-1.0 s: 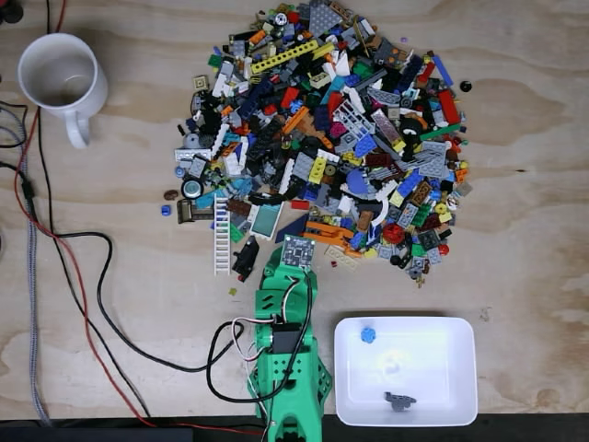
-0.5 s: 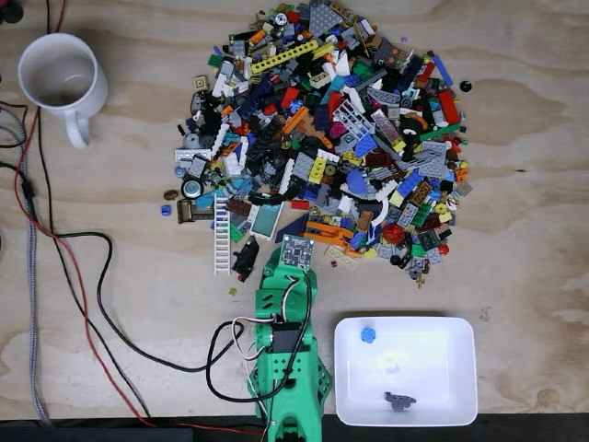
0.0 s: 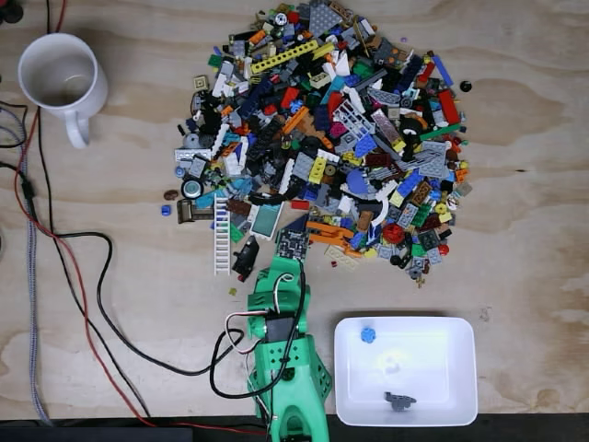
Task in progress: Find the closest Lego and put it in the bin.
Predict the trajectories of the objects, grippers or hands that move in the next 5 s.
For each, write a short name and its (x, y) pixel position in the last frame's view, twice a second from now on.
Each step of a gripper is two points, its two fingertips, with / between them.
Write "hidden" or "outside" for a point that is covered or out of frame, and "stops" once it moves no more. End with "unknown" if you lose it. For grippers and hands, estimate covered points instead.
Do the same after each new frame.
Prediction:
black Lego piece: (246, 258) hidden hidden hidden hidden hidden hidden (423, 343) stops
gripper: (285, 277)/(281, 276) (245, 277)/(239, 273) (246, 268)/(238, 263) (252, 261)/(245, 257) (252, 261)/(249, 259) (273, 243)/(270, 242) (376, 260)/(373, 257) (439, 371)/(437, 363) (412, 289)/(412, 288) (279, 259)/(279, 259) (269, 265)/(269, 265)

